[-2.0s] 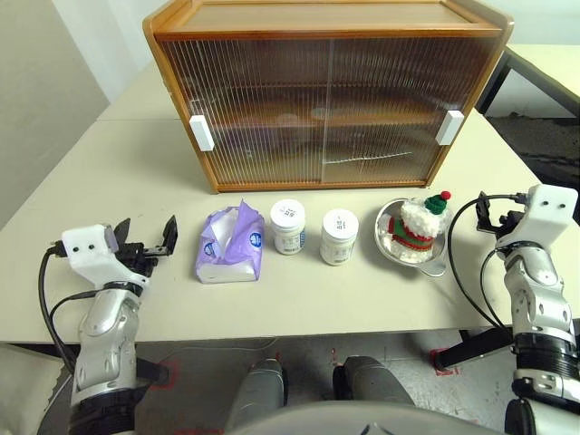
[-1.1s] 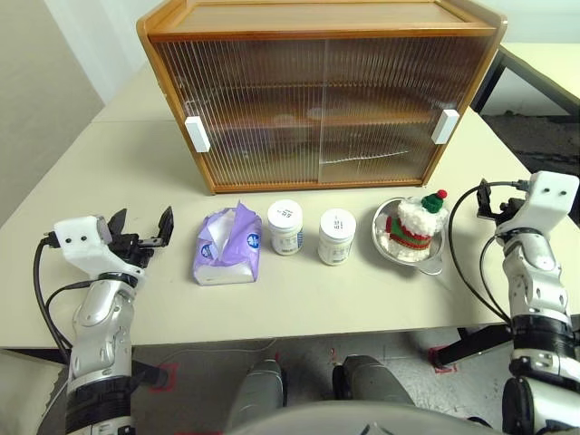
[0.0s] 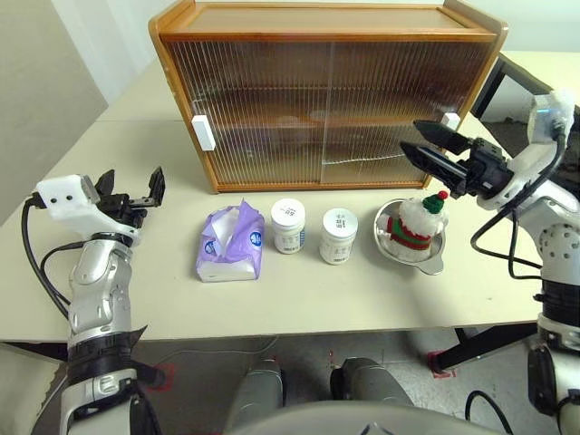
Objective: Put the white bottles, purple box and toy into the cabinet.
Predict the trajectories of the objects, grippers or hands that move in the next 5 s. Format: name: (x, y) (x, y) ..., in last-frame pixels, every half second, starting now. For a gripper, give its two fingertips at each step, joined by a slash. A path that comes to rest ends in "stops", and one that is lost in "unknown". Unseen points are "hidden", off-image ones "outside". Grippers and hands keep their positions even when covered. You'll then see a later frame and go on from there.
ribbed glass sliding door with white handle: (259, 109) (260, 110) (260, 110) (260, 110) (266, 110) (290, 110) (333, 110) (367, 108) (378, 107) stops
left gripper: (113, 169)/(160, 166) (152, 140)/(178, 140) (171, 141)/(175, 140) (183, 129)/(186, 128) (197, 125)/(200, 124) (221, 125)/(225, 125) (262, 123)/(266, 124) (294, 126)/(297, 127) (271, 141)/(283, 145) (219, 165)/(245, 173) (191, 195)/(225, 206)
right gripper: (400, 142)/(413, 122) (382, 152)/(394, 130) (382, 151)/(396, 127) (382, 152)/(396, 128) (382, 152)/(397, 129) (382, 151)/(397, 128) (383, 152)/(400, 129) (386, 155)/(404, 132) (384, 155)/(401, 132) (379, 154)/(394, 131) (376, 153)/(390, 131)

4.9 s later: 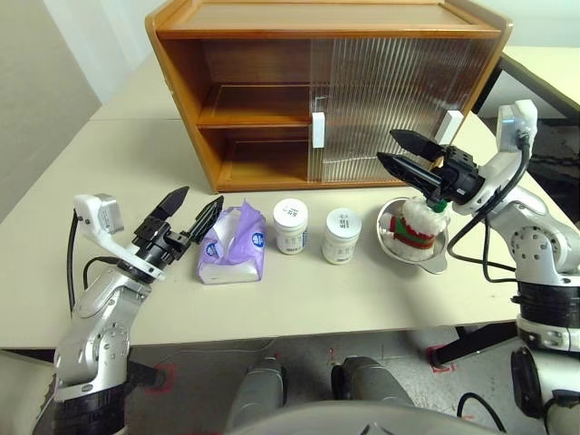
purple tissue pack: (232, 246) (232, 246) (232, 247) (232, 247) (238, 245) (233, 166) (233, 101) (245, 96) (257, 92) (266, 89) (266, 88)
left gripper: (188, 187)/(223, 196) (203, 227)/(233, 247) (199, 241)/(235, 258) (201, 252)/(237, 264) (217, 247)/(221, 249) (207, 170)/(212, 173) (209, 106)/(215, 109) (220, 95)/(228, 97) (232, 84)/(242, 86) (223, 83)/(255, 81) (261, 104)/(284, 111)

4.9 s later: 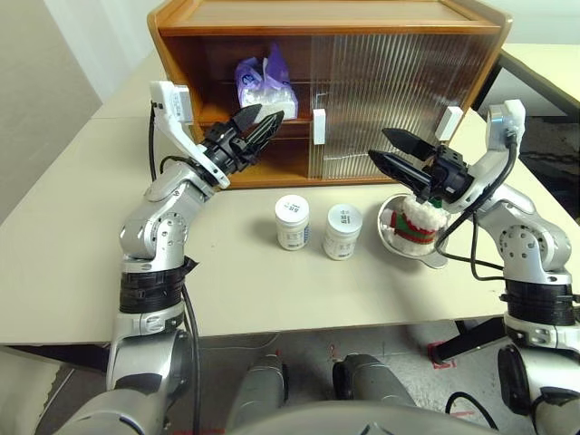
ribbed glass sliding door with white handle: (382, 101) (380, 101) (378, 101) (375, 101) (373, 100) (373, 99) stops
purple tissue pack: (266, 88) (262, 86) (258, 85) (254, 83) (251, 82) stops
white bottle with blue label: (292, 224) (291, 224) (289, 223) (287, 223) (285, 223) (285, 223) (284, 223) (283, 223) (280, 217) (267, 189) (248, 168)
left gripper: (261, 104)/(284, 111) (261, 101)/(283, 108) (262, 98)/(282, 104) (256, 115)/(278, 126) (242, 191)/(267, 219) (258, 216)/(278, 250) (270, 216)/(290, 246) (271, 213)/(292, 240) (271, 210)/(291, 233) (257, 186)/(282, 202) (236, 168)/(263, 177)

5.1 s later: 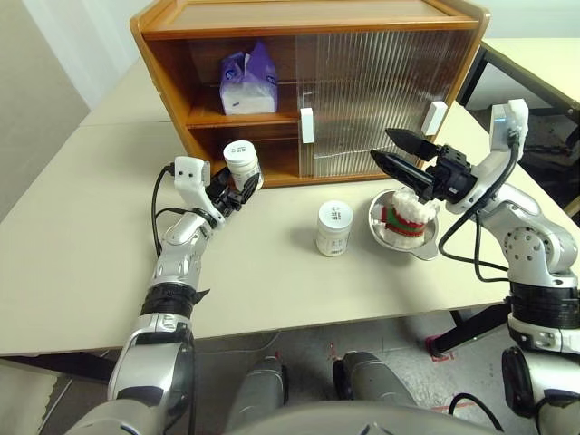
white bottle with blue label: (244, 166) (244, 153) (254, 150) (257, 150) (258, 150) (260, 150) (260, 150) (261, 150) (272, 148) (282, 147) (282, 147)
left gripper: (232, 166)/(259, 174) (233, 154)/(259, 158) (243, 151)/(268, 155) (246, 150)/(272, 154) (241, 150)/(275, 154) (234, 157)/(267, 161) (230, 157)/(244, 157) (237, 152)/(242, 152) (251, 151)/(255, 151) (264, 150)/(268, 150) (256, 162)/(273, 169)

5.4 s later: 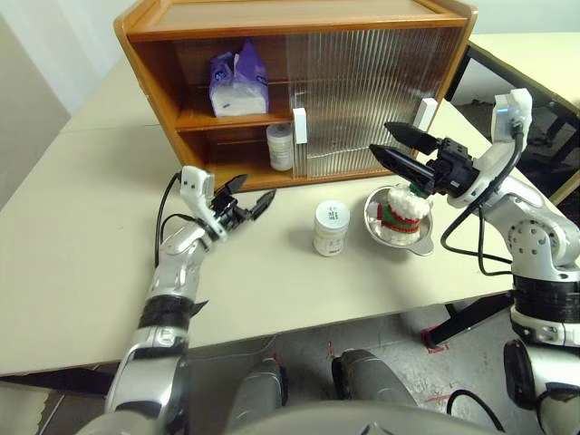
ribbed glass sliding door with white handle: (359, 97) (364, 97) (359, 96) (358, 96) (355, 96) (358, 96) (359, 97) (361, 97) (356, 97) (336, 96) (333, 96)
purple tissue pack: (238, 83) (243, 82) (239, 83) (238, 83) (235, 84) (237, 84) (240, 83) (241, 83) (238, 84) (216, 87) (213, 88)
white bottle with blue label: (281, 147) (285, 146) (281, 147) (280, 147) (278, 147) (280, 147) (282, 147) (283, 147) (280, 147) (263, 149) (260, 149)
white bottle: (331, 228) (333, 228) (330, 228) (329, 228) (327, 229) (283, 179) (263, 163) (245, 155) (236, 151) (235, 150) (224, 152)
left gripper: (247, 174)/(276, 189) (289, 220)/(303, 255) (309, 218)/(321, 254) (323, 215)/(336, 250) (321, 218)/(333, 247) (273, 175)/(296, 190) (251, 162)/(276, 169) (234, 155)/(260, 158) (224, 154)/(251, 156) (223, 153)/(249, 155) (212, 154)/(238, 156)
right gripper: (369, 146)/(384, 124) (367, 143)/(381, 121) (369, 142)/(384, 120) (371, 143)/(386, 121) (371, 143)/(387, 121) (369, 142)/(384, 121) (369, 142)/(383, 121) (369, 142)/(383, 121) (372, 150)/(389, 127) (381, 148)/(398, 126) (380, 146)/(398, 124)

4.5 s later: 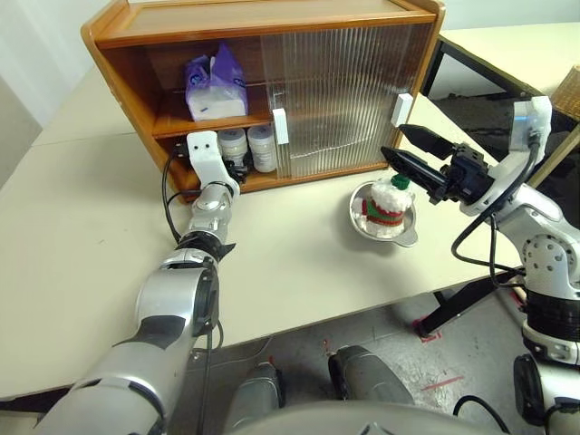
ribbed glass sliding door with white handle: (336, 96) (333, 96) (333, 96) (345, 97) (357, 99) (364, 100) (343, 98) (320, 99) (296, 101) (271, 104) (252, 106)
purple tissue pack: (216, 87) (213, 88) (213, 88) (227, 87) (241, 86) (249, 85) (227, 89) (225, 89) (233, 88) (242, 86) (249, 85)
white bottle with blue label: (263, 149) (260, 149) (260, 149) (270, 148) (281, 147) (287, 147) (271, 149) (268, 150) (276, 149) (283, 148) (289, 148)
white bottle: (235, 150) (224, 152) (224, 152) (235, 151) (245, 149) (251, 148) (235, 151) (232, 152) (240, 151) (248, 150) (254, 150)
left gripper: (223, 153)/(249, 155) (212, 154)/(238, 156) (207, 154)/(243, 155) (255, 147)/(280, 147) (304, 139)/(317, 139) (346, 130)/(351, 130) (298, 123)/(303, 123) (275, 115)/(280, 115) (254, 121)/(259, 120) (233, 126)/(239, 125) (231, 128)/(244, 131)
right gripper: (381, 148)/(398, 126) (380, 146)/(398, 124) (380, 143)/(397, 121) (376, 143)/(392, 121) (371, 143)/(387, 121) (368, 143)/(383, 121) (371, 146)/(387, 124) (370, 146)/(386, 124) (367, 146)/(382, 124) (364, 145)/(379, 123) (362, 145)/(377, 124)

